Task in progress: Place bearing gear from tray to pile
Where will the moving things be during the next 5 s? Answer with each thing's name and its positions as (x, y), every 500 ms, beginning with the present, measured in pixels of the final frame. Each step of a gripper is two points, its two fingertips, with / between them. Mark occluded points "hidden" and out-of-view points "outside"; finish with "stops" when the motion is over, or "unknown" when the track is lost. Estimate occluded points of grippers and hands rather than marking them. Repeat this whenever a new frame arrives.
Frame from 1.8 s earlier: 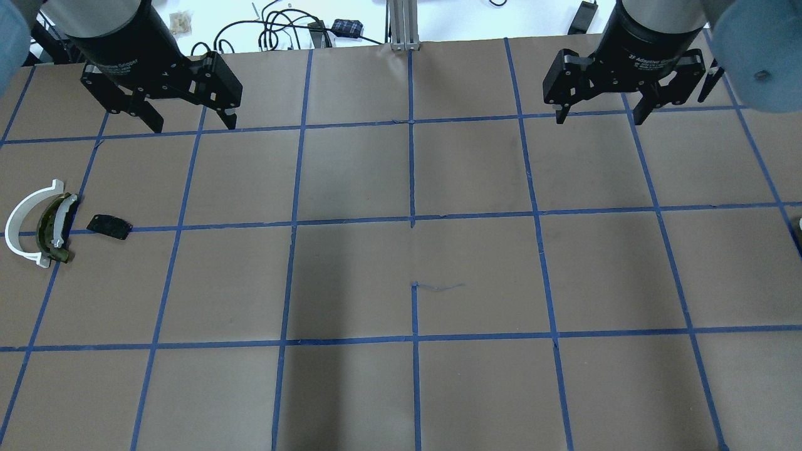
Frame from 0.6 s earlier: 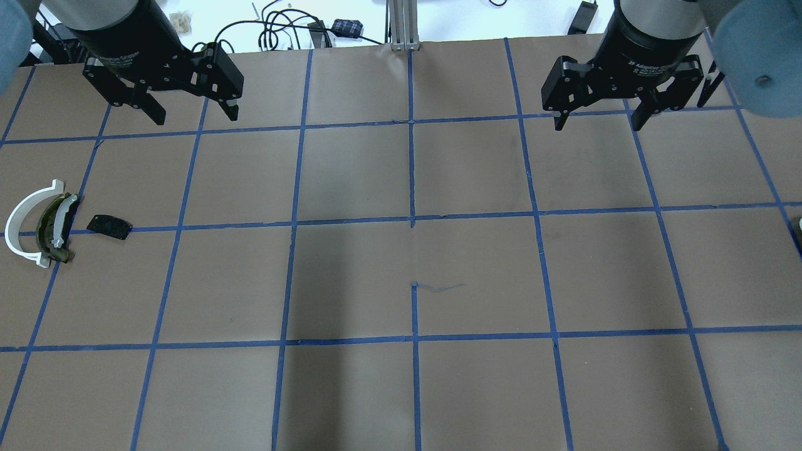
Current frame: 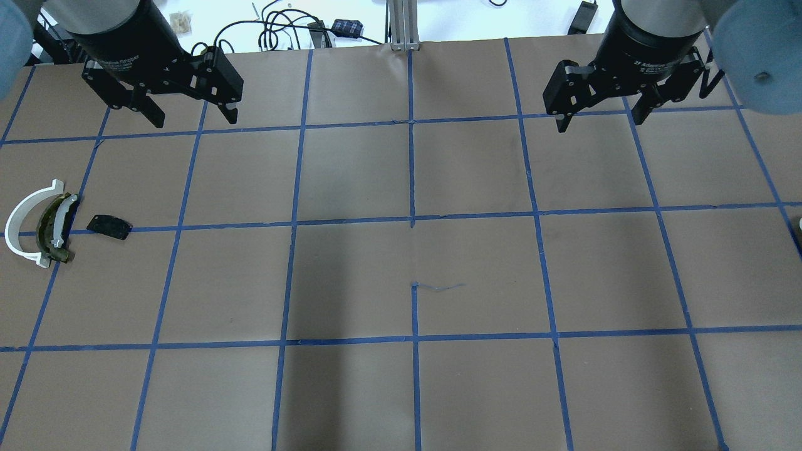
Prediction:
robot's right gripper: (564, 127)/(635, 119) (646, 125)/(715, 107) (799, 144)/outside outside outside outside outside outside outside outside (635, 150)/(645, 141)

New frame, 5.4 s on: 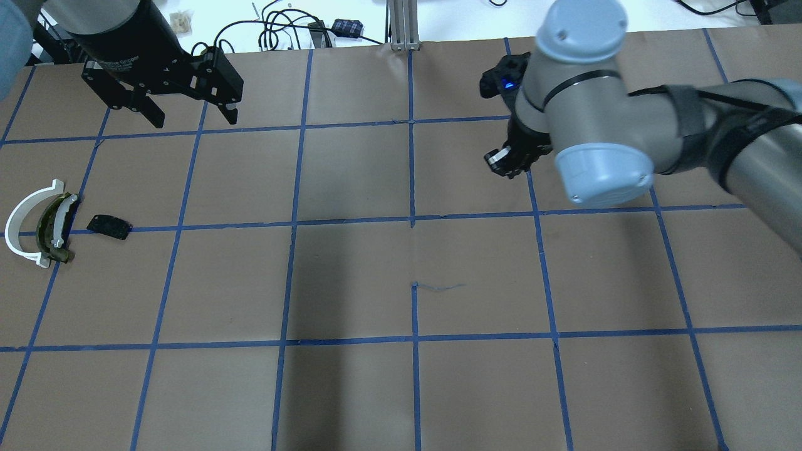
robot's left gripper: (166, 123)/(233, 119) (166, 123)/(232, 119) (166, 123)/(233, 120) (180, 130)/(246, 127) (278, 173)/(336, 170) (360, 211)/(409, 210) (386, 231)/(432, 231) (391, 239)/(435, 239) (393, 238)/(436, 238) (395, 241)/(433, 241) (402, 242)/(416, 242)
robot's right gripper: (514, 175)/(526, 169) (431, 218)/(442, 214) (418, 242)/(436, 237) (438, 210)/(482, 194) (602, 153)/(648, 128) (790, 155)/outside outside outside outside outside outside

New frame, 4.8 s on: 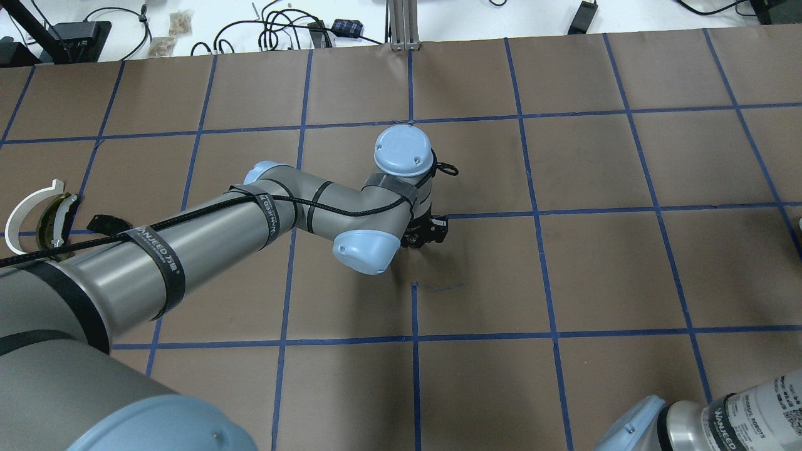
small black bearing gear: (414, 239) (356, 217) (198, 198) (146, 234) (118, 258) (124, 264) (124, 264) (124, 264) (124, 264) (124, 264) hidden
small black bearing gear: hidden hidden hidden hidden (702, 185) (547, 201) (435, 220) (410, 229) (397, 234) stops
robot's left gripper: (403, 244)/(421, 244) (358, 216)/(373, 216) (196, 202)/(210, 204) (114, 248)/(127, 249) (111, 260)/(123, 260) (88, 247)/(121, 247) (80, 229)/(119, 228) (114, 211)/(156, 208) (175, 200)/(218, 193) (304, 213)/(346, 201) (363, 230)/(401, 220)
robot's right gripper: outside outside outside outside (706, 180)/(720, 177) (543, 198)/(557, 198) (433, 220)/(445, 220) (406, 228)/(422, 228) (424, 187)/(470, 187) (521, 133)/(585, 131) (548, 131)/(618, 129)

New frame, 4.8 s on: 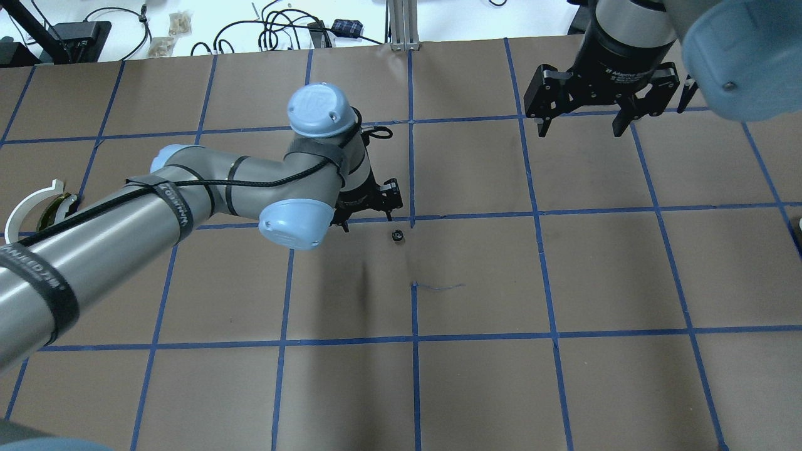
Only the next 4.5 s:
small black bearing gear: (397, 234) (396, 233) (386, 227) (299, 210) (169, 205) (138, 232) (137, 253) (139, 262) stops
robot's left gripper: (349, 226)/(388, 216) (383, 239)/(417, 230) (394, 235)/(407, 232) (310, 206)/(322, 203) (159, 205)/(171, 204) (131, 235)/(142, 235) (134, 253)/(144, 253) (132, 265)/(143, 264) (112, 248)/(143, 245) (125, 164)/(180, 156)

